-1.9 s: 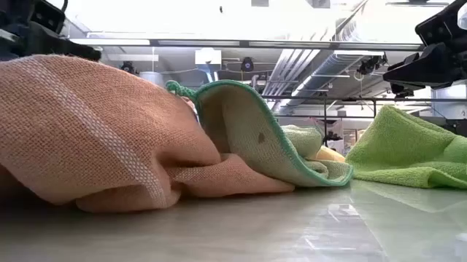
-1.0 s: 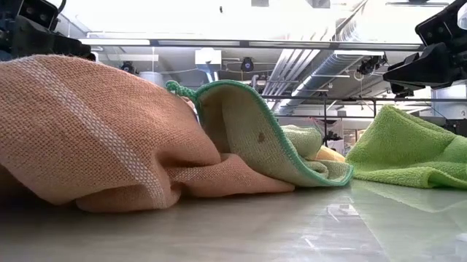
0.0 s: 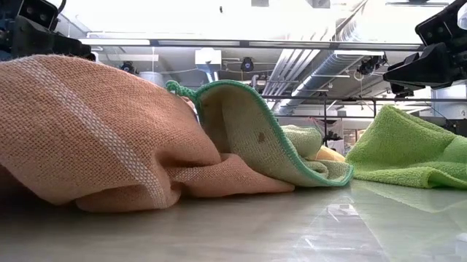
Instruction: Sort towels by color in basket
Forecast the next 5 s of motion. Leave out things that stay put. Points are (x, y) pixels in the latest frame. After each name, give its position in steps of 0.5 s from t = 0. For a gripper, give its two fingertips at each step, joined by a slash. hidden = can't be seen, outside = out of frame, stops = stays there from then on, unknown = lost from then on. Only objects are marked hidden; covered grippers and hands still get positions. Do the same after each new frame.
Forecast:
lime green towel: (412, 151) (412, 151) (412, 151) (412, 151) (412, 151) (411, 152) (410, 64) hidden hidden hidden hidden
robot's right gripper: (384, 80)/(384, 80) (384, 80)/(384, 80) (382, 11)/(382, 11) outside (379, 45)/(377, 58) (397, 141)/(384, 142) (379, 23)/(379, 24) outside outside outside (278, 74)/(275, 87)

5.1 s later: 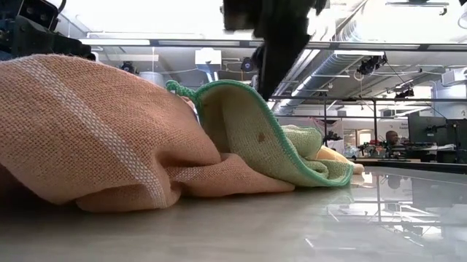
pale green towel with teal trim: (263, 137) (282, 139) hidden hidden hidden hidden hidden hidden hidden hidden hidden
peach towel with white stripe: (109, 138) (119, 139) (123, 140) stops
robot's right gripper: (263, 101)/(259, 110) (275, 168)/(275, 168) outside outside outside outside outside outside (239, 52)/(249, 75) (214, 84)/(230, 102) (209, 76)/(222, 95)

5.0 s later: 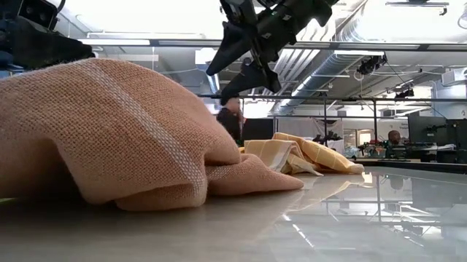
robot's left gripper: (89, 48)/(83, 46) (103, 23)/(99, 20) outside outside (30, 77)/(28, 76) (18, 151)/outside (74, 26)/(73, 26) outside outside outside outside
robot's right gripper: (209, 76)/(222, 95) (198, 63)/(215, 85) (185, 18)/(198, 43) (175, 1)/(188, 33) (181, 10)/(198, 44) (188, 11)/(204, 47) outside outside outside outside outside

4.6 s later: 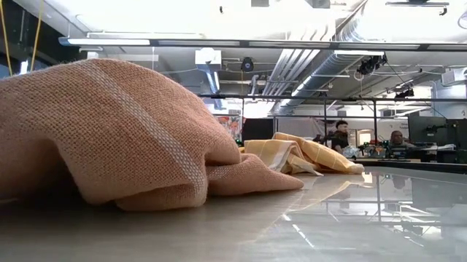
robot's left gripper: outside outside outside outside outside (100, 13)/(106, 6) (49, 122)/(61, 126) (56, 158)/(57, 158) outside outside outside

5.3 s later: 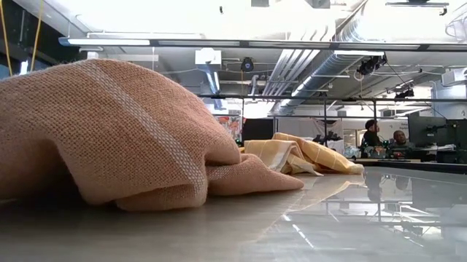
peach towel with white stripe: (124, 140) (124, 140) (124, 140) (124, 140) (124, 140) (124, 140) (124, 140) (124, 140) (124, 140) (141, 135) (169, 115)
robot's left gripper: outside outside outside outside outside outside outside outside (175, 34)/(159, 20) (192, 158)/(172, 161) (183, 48)/(183, 48)

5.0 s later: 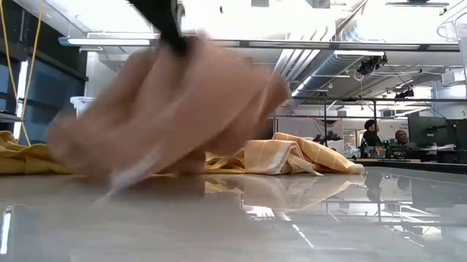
peach towel with white stripe: (169, 115) (165, 15) (157, 79) (134, 121) (133, 134) (134, 137) stops
yellow checked towel: (299, 155) (299, 155) (299, 155) (299, 155) (299, 155) (299, 155) (299, 155) (299, 155) (301, 158) (304, 155) (310, 143)
robot's left gripper: (183, 48)/(183, 48) outside (155, 44)/(155, 44) (129, 86)/(132, 87) (137, 68)/(147, 65) (148, 126)/(150, 125) (145, 108)/(146, 108) (135, 114)/(135, 114) (173, 54)/(173, 54) (202, 40)/(203, 40) (237, 18)/(239, 16)
robot's right gripper: outside outside/(300, 4) (276, 34)/(287, 40) (269, 43)/(278, 48) (270, 53)/(277, 57) (275, 57)/(280, 62) (277, 59)/(282, 64) (278, 59)/(283, 66) (295, 138)/(301, 140) (296, 159)/(297, 159) (310, 112)/(310, 112)

